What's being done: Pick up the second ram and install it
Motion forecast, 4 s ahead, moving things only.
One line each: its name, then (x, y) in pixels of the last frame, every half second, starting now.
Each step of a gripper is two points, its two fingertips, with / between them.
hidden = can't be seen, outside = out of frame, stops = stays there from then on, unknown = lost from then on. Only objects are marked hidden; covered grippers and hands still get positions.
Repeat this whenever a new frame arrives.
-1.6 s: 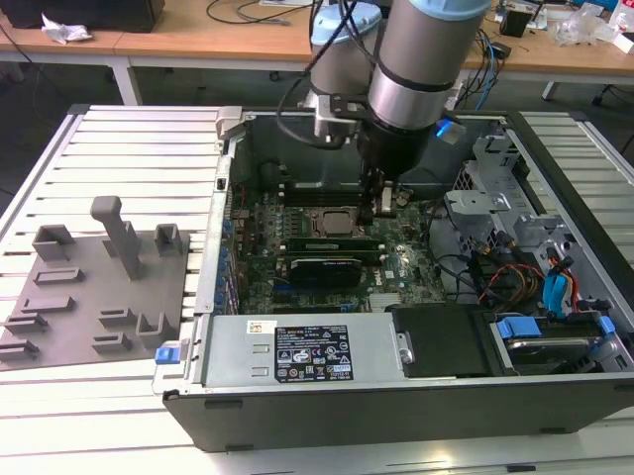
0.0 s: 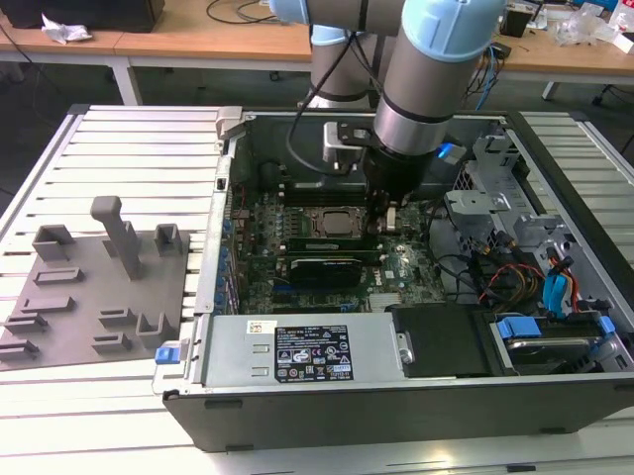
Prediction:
gripper: (356, 240)/(356, 240) (338, 240)/(338, 241) (310, 241)/(310, 242) (301, 244)/(301, 244) (302, 244)/(302, 244) (314, 242)/(314, 242) (329, 237)/(329, 237) (332, 220)/(332, 220) (332, 216)/(332, 216)

